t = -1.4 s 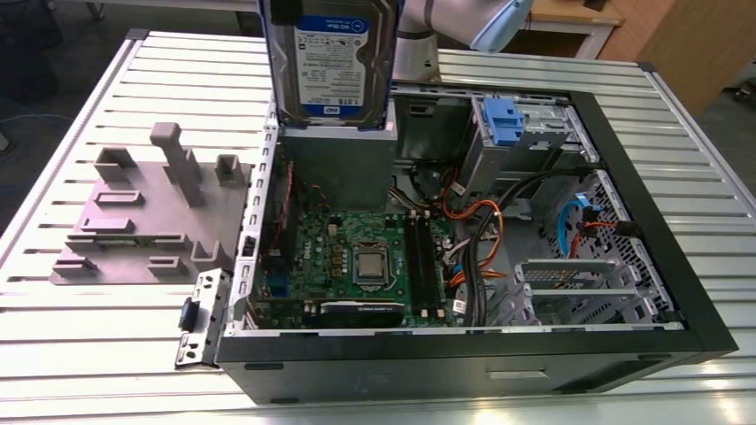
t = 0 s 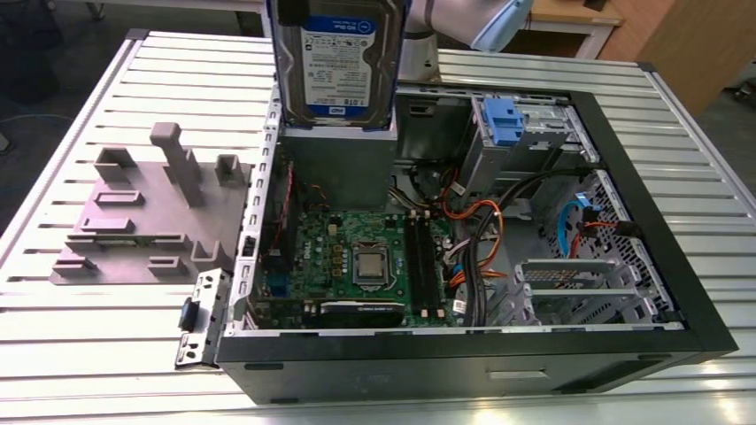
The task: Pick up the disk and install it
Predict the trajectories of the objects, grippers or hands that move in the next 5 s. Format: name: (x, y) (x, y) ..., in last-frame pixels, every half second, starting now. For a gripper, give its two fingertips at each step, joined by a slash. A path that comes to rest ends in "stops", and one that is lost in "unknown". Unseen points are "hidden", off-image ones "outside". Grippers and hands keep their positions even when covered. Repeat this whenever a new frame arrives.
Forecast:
hard disk in blue caddy: (338, 53) (341, 58) (345, 64) (349, 69) (351, 72) (352, 74) (352, 75) (353, 76) (354, 77) (358, 77) (362, 78)
gripper: (297, 4)/(294, 21) (307, 5)/(304, 22) (310, 13)/(308, 31) (309, 21)/(307, 39) (309, 22)/(307, 41) (309, 23)/(307, 42) (309, 23)/(306, 42) (308, 26)/(306, 45) (312, 28)/(310, 47) (319, 29)/(317, 48) (321, 29)/(319, 49)

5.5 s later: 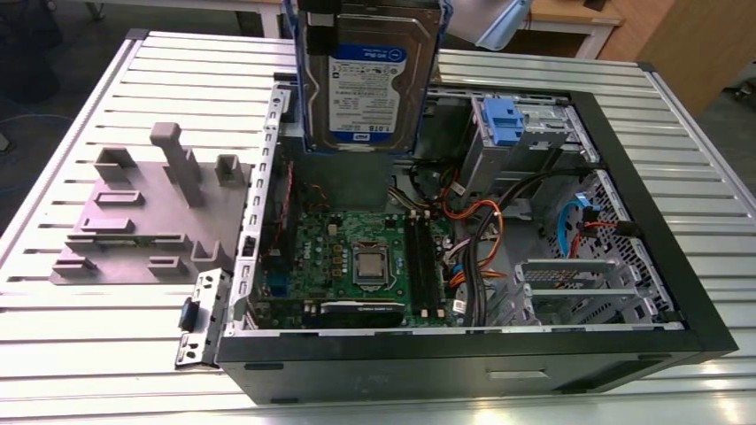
hard disk in blue caddy: (366, 78) (369, 84) (376, 88) (389, 89) (403, 91) (409, 92) (414, 92) (420, 93) stops
gripper: (324, 30)/(322, 49) (325, 37)/(324, 57) (331, 41)/(329, 61) (342, 42)/(341, 62) (362, 45)/(362, 65) (372, 47)/(372, 67) (378, 48)/(379, 68) stops

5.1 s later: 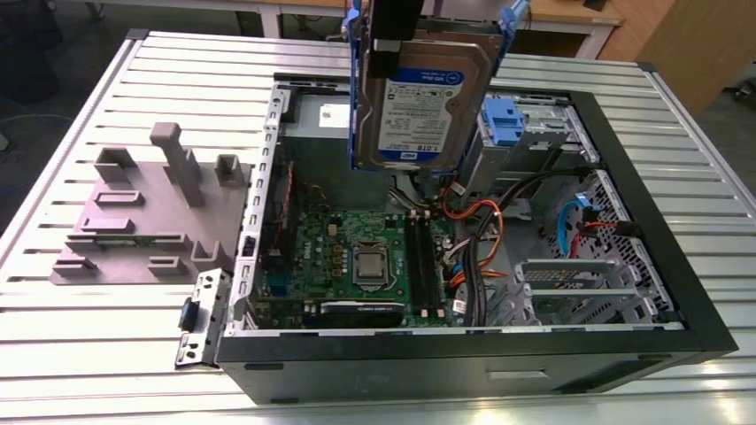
hard disk in blue caddy: (422, 98) (422, 98) (422, 98) (422, 100) (423, 103) (425, 106) (427, 106) (429, 106) stops

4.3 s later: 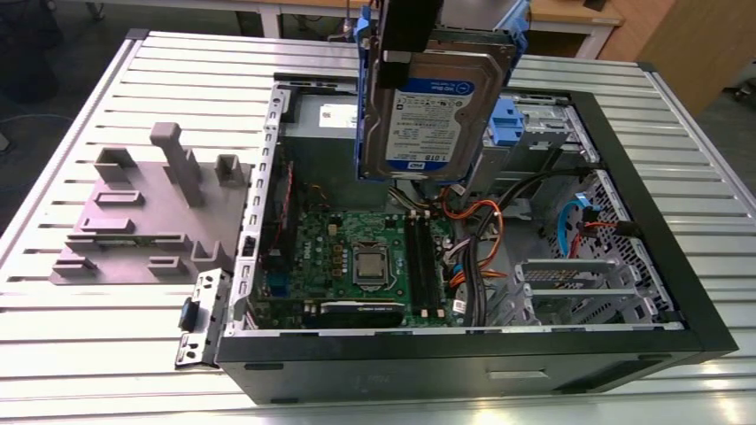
hard disk in blue caddy: (432, 106) (433, 108) (434, 111) (435, 113) (436, 115) (444, 118) (457, 122) (470, 122) (474, 122) (477, 123) (480, 123)
gripper: (387, 61)/(389, 82) (388, 61)/(390, 82) (389, 61)/(390, 82) (389, 61)/(391, 83) (390, 67)/(392, 89) (395, 75)/(397, 98) (415, 76)/(418, 99) (426, 77)/(429, 100) (430, 77)/(434, 100) (433, 78)/(438, 100) (436, 78)/(441, 101)

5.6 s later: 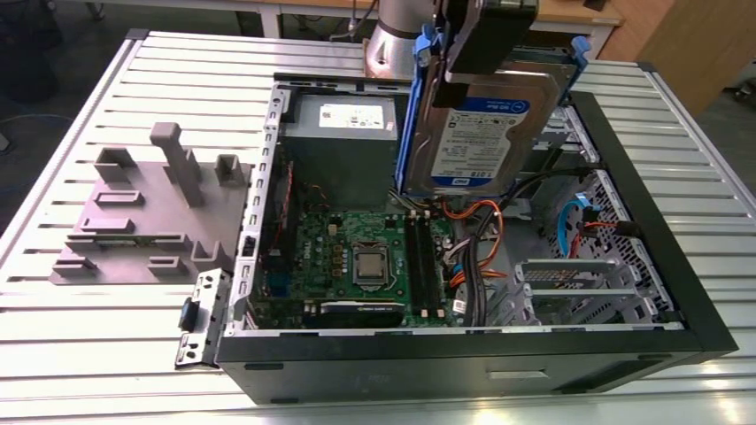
hard disk in blue caddy: (484, 123) (487, 125) (493, 128) (504, 133) (509, 135) stops
gripper: (440, 78)/(444, 101) (442, 79)/(447, 102) (450, 85)/(455, 108) (465, 88)/(471, 111) (466, 93)/(472, 116) stops

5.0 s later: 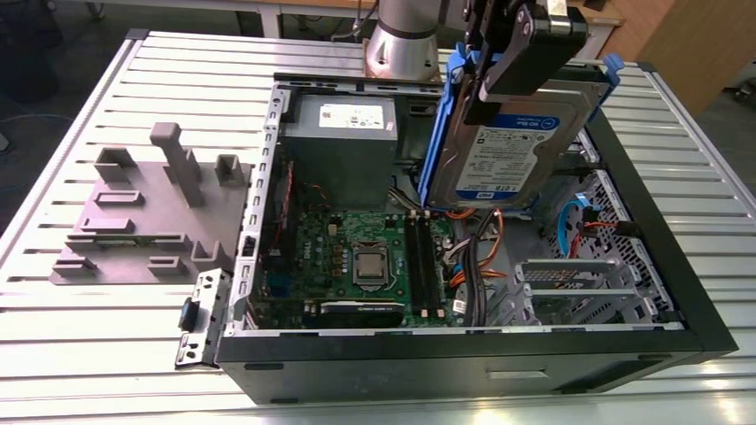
hard disk in blue caddy: (513, 138) (515, 145) (519, 153) (531, 162) (539, 167) (541, 167) (549, 173) (560, 180) (571, 188) (581, 195) (602, 201)
gripper: (468, 94)/(474, 118) (469, 98)/(476, 122) (473, 111)/(479, 136) (482, 120)/(489, 146) (493, 124)/(501, 150) (493, 124)/(501, 151) (496, 128)/(504, 155) (514, 134)/(524, 161) (529, 142)/(539, 170) (539, 155)/(549, 184) (562, 160)/(574, 190)

